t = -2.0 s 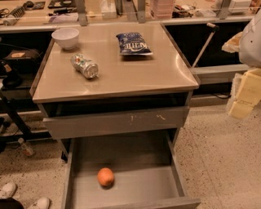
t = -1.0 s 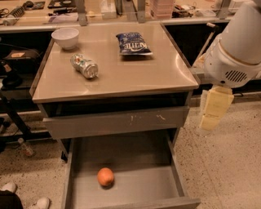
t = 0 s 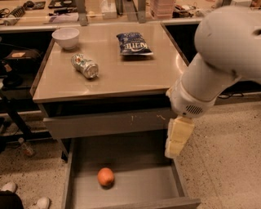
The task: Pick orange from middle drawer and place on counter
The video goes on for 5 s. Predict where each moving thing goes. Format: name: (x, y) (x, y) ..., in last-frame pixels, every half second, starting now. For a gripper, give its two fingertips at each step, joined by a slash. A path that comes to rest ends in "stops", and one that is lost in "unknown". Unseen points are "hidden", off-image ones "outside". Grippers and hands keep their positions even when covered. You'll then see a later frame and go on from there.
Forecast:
robot gripper with yellow fingers: (170, 157)/(167, 93) (154, 167)/(153, 109) (147, 172)/(149, 117) (140, 175)/(144, 125) (133, 178)/(139, 133) (124, 183)/(133, 142) (116, 187)/(128, 151) (113, 188)/(126, 152) (106, 191)/(120, 155) (102, 189)/(115, 157) (99, 189)/(113, 159)

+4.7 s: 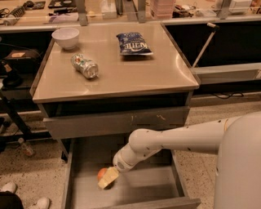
orange: (106, 177) (106, 177) (106, 177) (106, 177) (106, 177) (105, 178) (102, 182) (101, 185) (103, 184) (108, 182) (111, 177)
robot gripper with yellow fingers: (100, 188)/(114, 157) (98, 190)/(112, 160) (96, 193)/(110, 162) (96, 193)/(110, 163) (93, 193)/(107, 165) (90, 193)/(103, 168) (92, 191)/(102, 175) (93, 189)/(102, 180) (96, 187)/(105, 178) (100, 185)/(109, 176) (103, 180)/(113, 171)

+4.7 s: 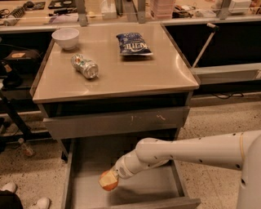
orange: (109, 181) (113, 175) (116, 169) (120, 160) (124, 145) (129, 130) (128, 113) (128, 92) (129, 82) (131, 75) (135, 59)
robot gripper with yellow fingers: (101, 184)/(111, 175) (103, 179)/(114, 169) (106, 173)/(117, 163) (109, 164)/(120, 154) (112, 149)/(124, 139) (116, 134)/(128, 123) (114, 117)/(127, 107) (113, 97)/(127, 87) (114, 86)/(128, 77) (116, 78)/(129, 70) (120, 62)/(133, 54)

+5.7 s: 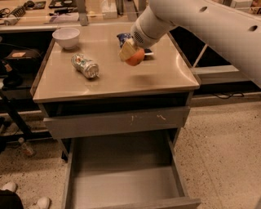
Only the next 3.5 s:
orange: (134, 55) (131, 61) (129, 67) stops
robot gripper with yellow fingers: (121, 58)/(133, 50) (118, 63)/(130, 55) (117, 69)/(129, 61) (116, 70)/(128, 62) (116, 70)/(127, 62) (116, 71)/(128, 62) (117, 72)/(128, 63) (110, 78)/(126, 53)

